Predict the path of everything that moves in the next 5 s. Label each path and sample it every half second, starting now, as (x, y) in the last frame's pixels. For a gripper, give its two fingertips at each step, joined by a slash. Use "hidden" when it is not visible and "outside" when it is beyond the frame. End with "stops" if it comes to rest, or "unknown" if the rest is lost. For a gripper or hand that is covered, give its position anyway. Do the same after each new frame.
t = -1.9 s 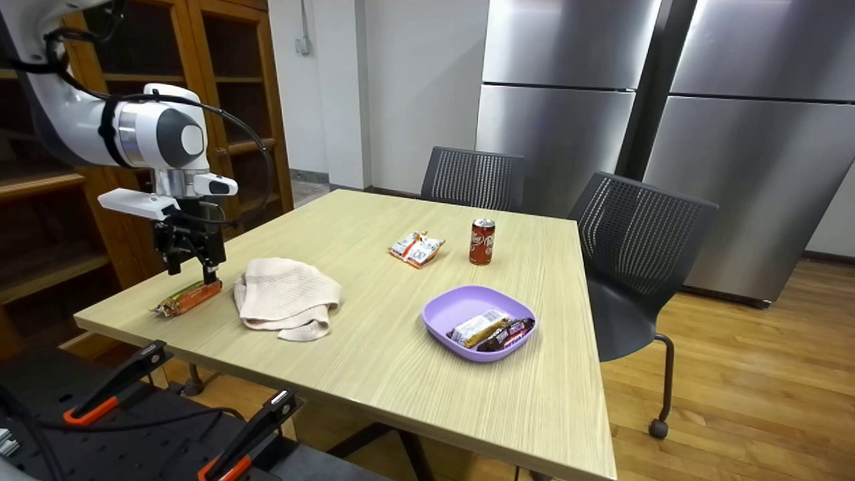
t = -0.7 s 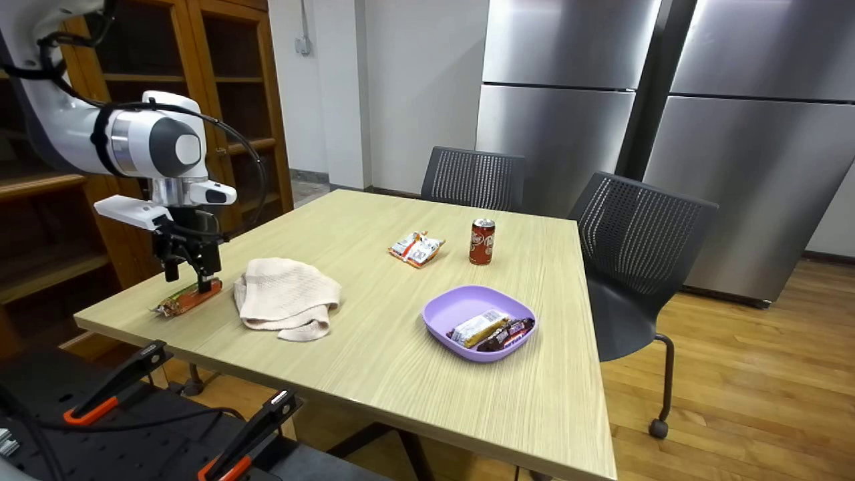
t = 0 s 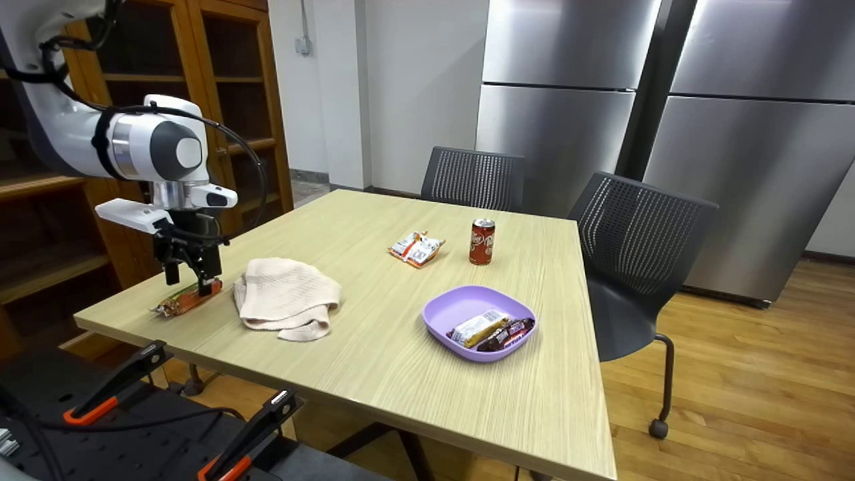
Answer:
orange and green snack bar: (188, 297) (188, 294) (189, 290) (199, 268) (231, 255) (267, 246) (298, 248) (342, 251) (385, 257) (416, 269) (438, 282)
gripper: (206, 293)/(173, 283) (200, 297)/(182, 292) (200, 291)/(185, 286) (208, 269)/(194, 264) (236, 253)/(221, 248) (275, 248)/(262, 242) (307, 251)/(294, 245) (352, 255)/(338, 249) (394, 259)/(380, 253) (425, 272)/(410, 265) (447, 287)/(432, 280)

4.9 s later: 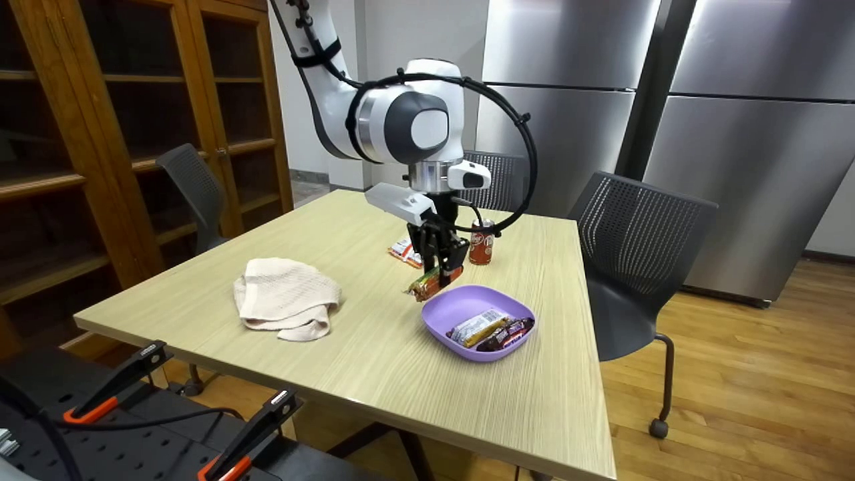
orange and green snack bar: (436, 281) (448, 292) (458, 303) (463, 308) stops
gripper: (444, 286)/(430, 278) (458, 297)/(444, 289) (469, 307)/(454, 300) (474, 313)/(459, 305) (478, 315)/(456, 303) (487, 301)/(454, 285) (470, 282)/(437, 267) (419, 275)/(388, 260) (365, 277)/(337, 260) (325, 279)/(300, 260) (310, 274)/(286, 254)

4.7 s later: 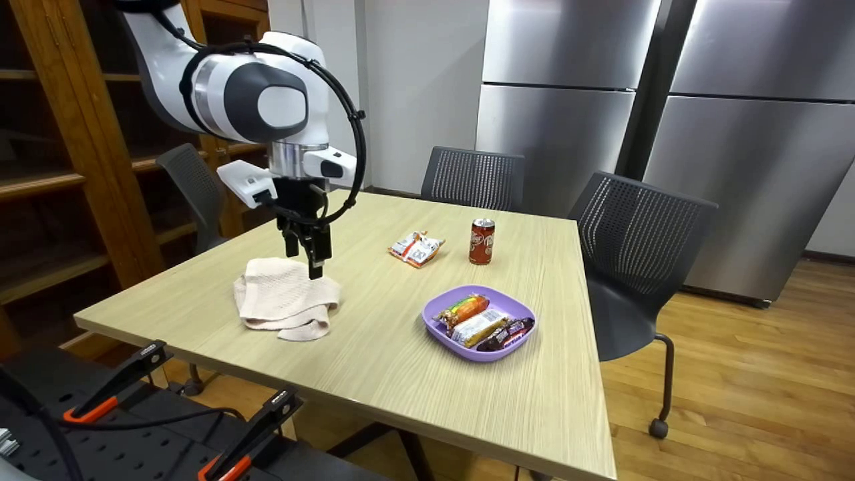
gripper: (317, 276)/(292, 257) (310, 274)/(286, 255) (297, 281)/(275, 261) (280, 296)/(264, 273) (263, 309)/(257, 281) (258, 322)/(256, 291) (254, 327)/(254, 295) (254, 333)/(255, 300) (256, 328)/(256, 295) (260, 320)/(257, 288) (259, 321)/(256, 290)

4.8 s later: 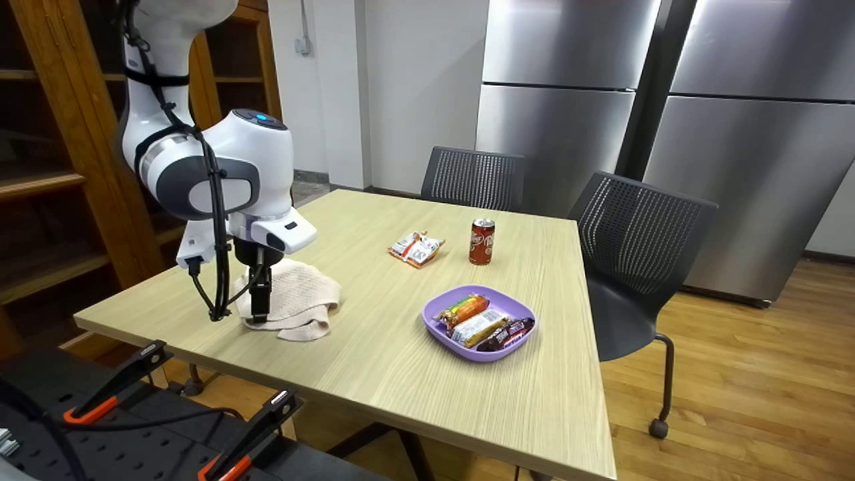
pale pink towel: (287, 297) (289, 297) (290, 297) (294, 296) (298, 296) (303, 296) (311, 297) (323, 297) (342, 290) (362, 280) (387, 272)
gripper: (260, 319)/(257, 288) (258, 322)/(255, 298) (258, 313)/(257, 308) (259, 311)/(259, 309) (263, 305)/(263, 304) (278, 297)/(278, 295) (298, 285)/(298, 284) (322, 275)/(321, 273) (345, 258)/(344, 257) (363, 241)/(362, 240) (384, 227)/(382, 226)

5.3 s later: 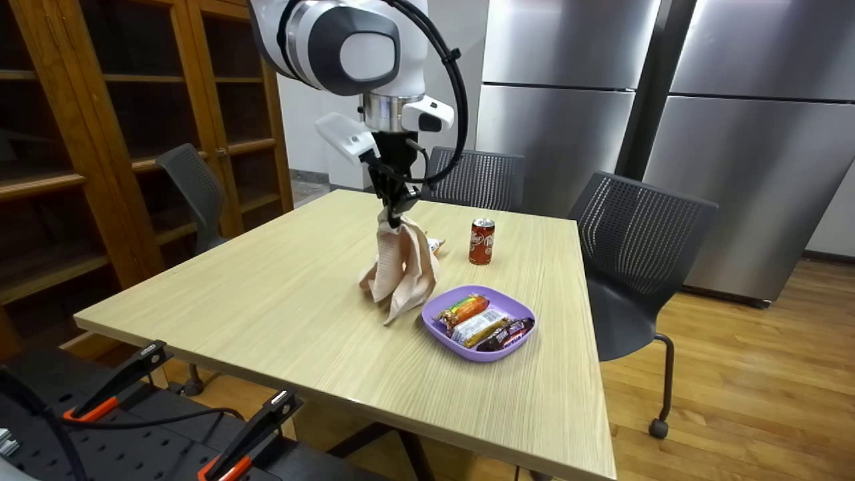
pale pink towel: (401, 269) (405, 276) (415, 279) (428, 282) (444, 284) (453, 292) (460, 301) (464, 309) stops
gripper: (394, 227)/(392, 226) (401, 242)/(399, 240) (420, 245)/(418, 243) (439, 245)/(437, 243) (459, 248)/(458, 247) (479, 255)/(478, 254) (492, 272)/(491, 271) (492, 301)/(490, 300) (488, 317)/(486, 315) (498, 326)/(478, 307) (505, 334)/(473, 303)

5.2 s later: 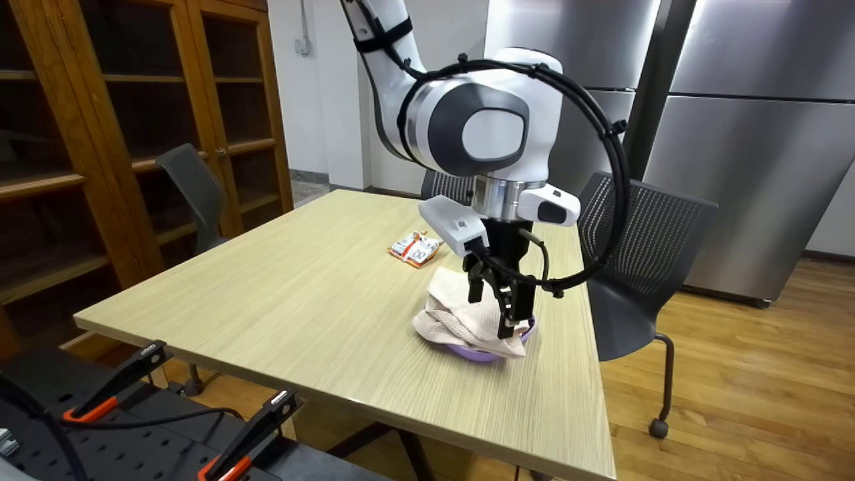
pale pink towel: (469, 314) (469, 314) (469, 314) (469, 314) (469, 314) (469, 314) (471, 314) (474, 314) (477, 314) (482, 313) (486, 313)
gripper: (506, 337)/(474, 306) (516, 340)/(484, 308) (523, 350)/(494, 314) (522, 348)/(495, 310) (512, 341)/(497, 320) (505, 331)/(504, 331) (513, 331)/(512, 330) (522, 324)/(521, 323) (526, 310)/(525, 309) (537, 297)/(536, 296) (549, 298)/(548, 297)

